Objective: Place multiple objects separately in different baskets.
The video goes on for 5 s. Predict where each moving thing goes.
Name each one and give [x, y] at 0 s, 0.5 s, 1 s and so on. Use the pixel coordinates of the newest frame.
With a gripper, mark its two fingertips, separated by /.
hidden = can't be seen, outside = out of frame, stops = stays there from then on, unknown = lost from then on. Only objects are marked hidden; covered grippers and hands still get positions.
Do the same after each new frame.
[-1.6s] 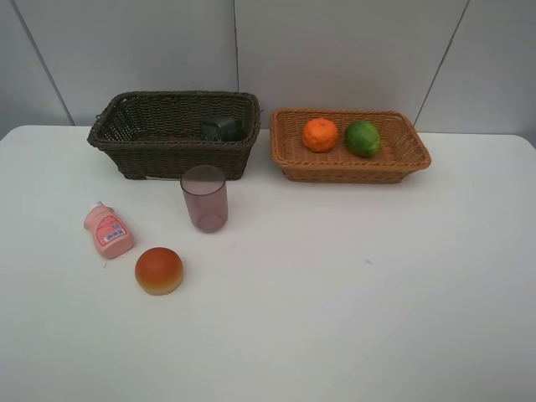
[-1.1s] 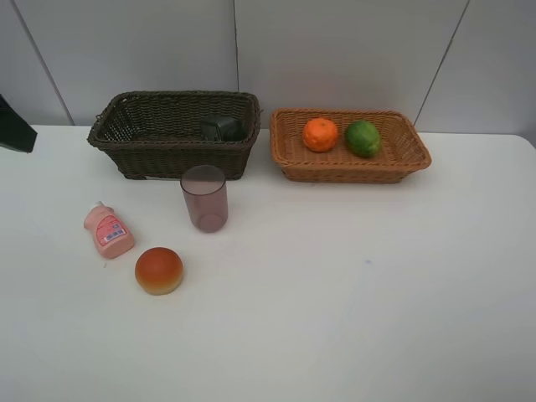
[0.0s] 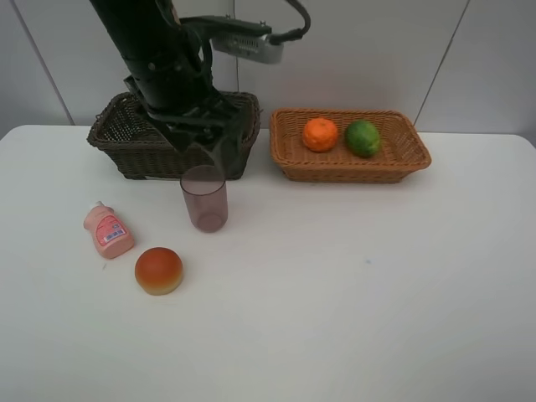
left gripper: [228, 173]/[181, 152] [220, 192]/[175, 164] [227, 203]/[185, 174] [232, 212]/[191, 182] [231, 209]/[192, 180] [235, 222]/[197, 191] [239, 232]/[201, 201] [240, 239]/[203, 208] [240, 239]/[204, 209] [225, 224]/[212, 212] [224, 224]/[213, 212]

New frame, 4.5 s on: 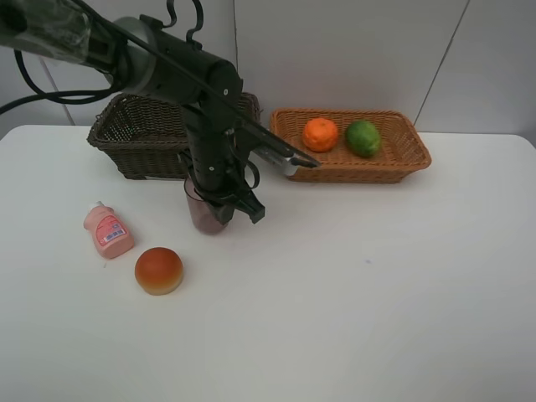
translucent purple cup: [208, 202] [208, 201] [205, 189] [202, 177] [194, 163] [184, 137] [131, 97] [116, 89] [130, 98] [142, 109] [149, 118]
left gripper: [224, 224]/[213, 212] [224, 223]/[213, 211] [223, 210]/[211, 198] [222, 197]/[208, 185] [215, 183]/[202, 171] [208, 155]/[193, 144] [161, 114]/[145, 104] [145, 104]/[130, 95] [154, 109]/[140, 102] [160, 117]/[148, 111] [164, 124]/[152, 118]

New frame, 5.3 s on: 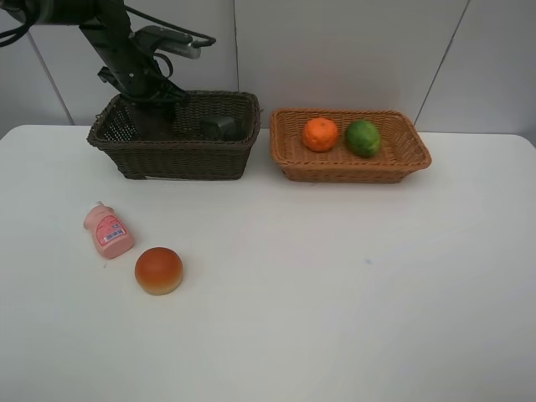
left gripper: [169, 122]/[157, 116] [180, 122]/[143, 110] [174, 91]/[133, 79] [165, 59]/[118, 46] [143, 75]/[92, 64] [117, 133]/[58, 141] [131, 191]/[75, 211] [134, 215]/[80, 240] [134, 217]/[83, 242] [135, 220]/[86, 244] [136, 223]/[89, 247]

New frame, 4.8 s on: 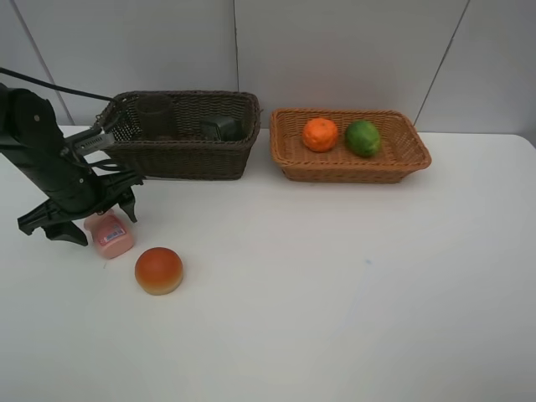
pink bottle: [109, 231] [109, 231] [109, 231] [110, 234] [110, 234] [108, 232] [103, 212] [116, 162] [129, 107] [149, 92] [170, 83]
left gripper: [135, 222]/[87, 245] [137, 225]/[90, 248] [137, 225]/[90, 248] [132, 231]/[94, 248] [131, 231]/[94, 248] [130, 231]/[92, 245] [127, 216]/[85, 222] [139, 169]/[97, 170] [151, 118]/[109, 114] [169, 108]/[132, 103] [188, 103]/[155, 97]

